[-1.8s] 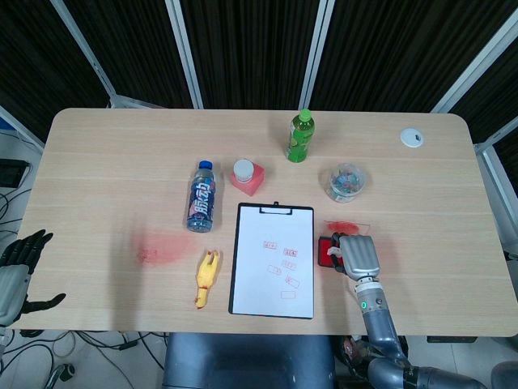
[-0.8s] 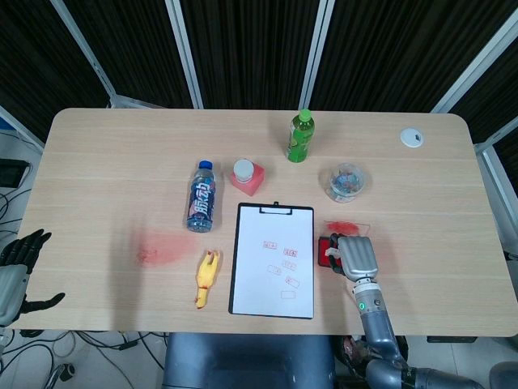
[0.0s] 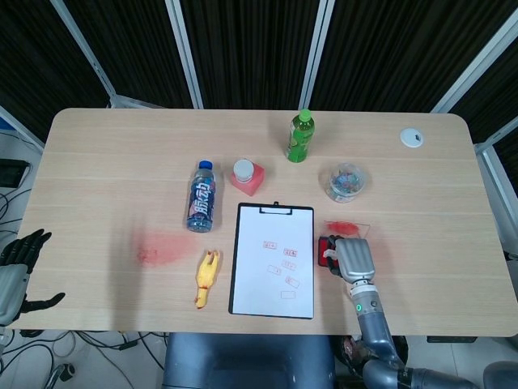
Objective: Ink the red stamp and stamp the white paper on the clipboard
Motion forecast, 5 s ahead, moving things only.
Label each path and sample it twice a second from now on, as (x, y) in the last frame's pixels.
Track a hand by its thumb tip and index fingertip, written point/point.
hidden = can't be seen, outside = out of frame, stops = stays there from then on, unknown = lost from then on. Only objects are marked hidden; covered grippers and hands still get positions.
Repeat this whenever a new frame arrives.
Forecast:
small red and white stamp: (329, 254) (330, 253) (324, 253) (296, 256) (265, 257) stops
right robot hand: (329, 258)/(330, 247) (329, 257)/(331, 247) (323, 257)/(325, 247) (296, 260)/(297, 249) (265, 260)/(264, 250) stops

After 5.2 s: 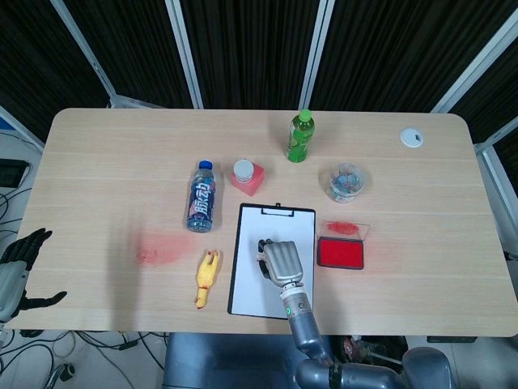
small red and white stamp: (262, 258) (261, 258) (260, 255) (259, 244) (279, 239) (318, 243) (357, 252) (383, 260) (383, 265) (379, 265) (379, 266)
right robot hand: (261, 261)/(261, 251) (261, 261)/(261, 251) (260, 259)/(260, 249) (259, 248)/(258, 238) (277, 243)/(278, 232) (315, 247)/(316, 236) (354, 256)/(357, 245) (382, 264)/(386, 253) (382, 268)/(387, 257) (378, 269)/(383, 257) (377, 270)/(382, 258)

